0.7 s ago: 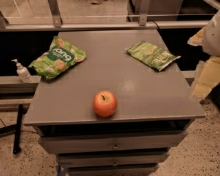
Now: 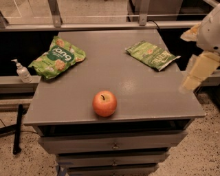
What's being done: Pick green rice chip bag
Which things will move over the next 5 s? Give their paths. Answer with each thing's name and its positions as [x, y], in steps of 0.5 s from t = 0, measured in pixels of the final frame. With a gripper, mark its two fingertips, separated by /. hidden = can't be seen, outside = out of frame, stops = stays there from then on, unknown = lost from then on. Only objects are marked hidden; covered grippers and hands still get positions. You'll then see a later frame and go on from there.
robot gripper: [182, 91]/[181, 37] [155, 80]/[159, 33] [128, 68]/[137, 29] [100, 68]/[112, 30] [86, 68]/[99, 30] [76, 70]/[90, 32] [59, 74]/[75, 37] [43, 78]/[60, 42] [36, 82]/[52, 45] [37, 81]/[51, 48] [43, 74]/[53, 49]

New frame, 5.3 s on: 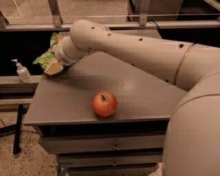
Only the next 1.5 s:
green rice chip bag: [59, 55] [61, 52] [62, 46] [63, 38]
robot gripper: [45, 71]/[53, 51] [48, 67]/[55, 49] [52, 59]/[58, 44] [56, 50]/[61, 36]

